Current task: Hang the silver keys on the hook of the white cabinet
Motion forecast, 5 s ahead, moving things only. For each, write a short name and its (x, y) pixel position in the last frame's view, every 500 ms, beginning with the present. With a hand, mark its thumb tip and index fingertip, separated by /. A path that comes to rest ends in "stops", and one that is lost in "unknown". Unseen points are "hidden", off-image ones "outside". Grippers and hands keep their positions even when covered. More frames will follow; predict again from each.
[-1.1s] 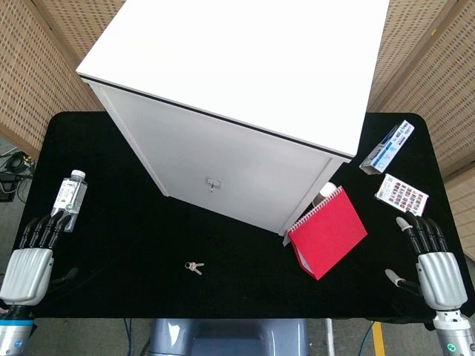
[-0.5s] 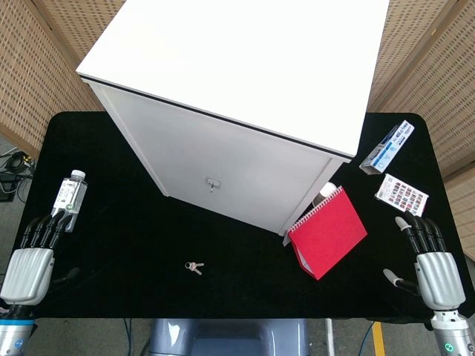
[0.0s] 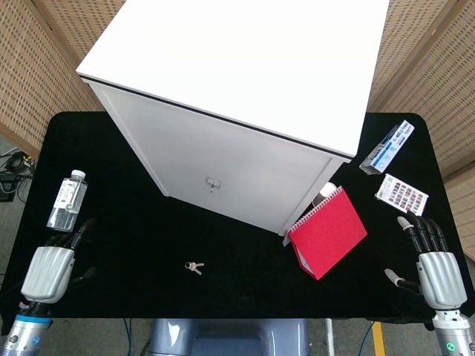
silver keys on a ring: (194, 267) (194, 267) (194, 267) (194, 267) (194, 267) (194, 267) (194, 266) (194, 260) (196, 238) (194, 221) hidden
left hand: (94, 269)/(94, 221) (136, 271)/(142, 250) (164, 271)/(173, 258) (179, 272)/(187, 262) (185, 270)/(192, 263) (187, 269)/(193, 264) (190, 266)/(194, 263) (192, 259)/(197, 255) (195, 235)/(201, 230) (195, 216)/(202, 209) (206, 205)/(213, 198)
right hand: (386, 271)/(399, 218) (388, 269)/(403, 216) (390, 268)/(407, 215) (392, 268)/(409, 215) (393, 268)/(411, 214) (392, 268)/(410, 214) (391, 268)/(409, 215) (392, 268)/(411, 215) (394, 267)/(413, 214) stops

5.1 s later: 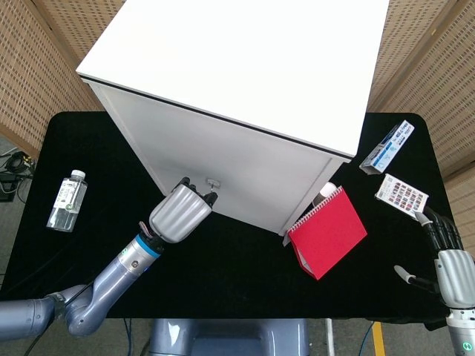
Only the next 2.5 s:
left hand: (208, 202)/(215, 196) (212, 200)/(220, 194) (212, 197)/(220, 191) (211, 197)/(218, 191) (206, 204)/(211, 193) (154, 230)/(155, 212)

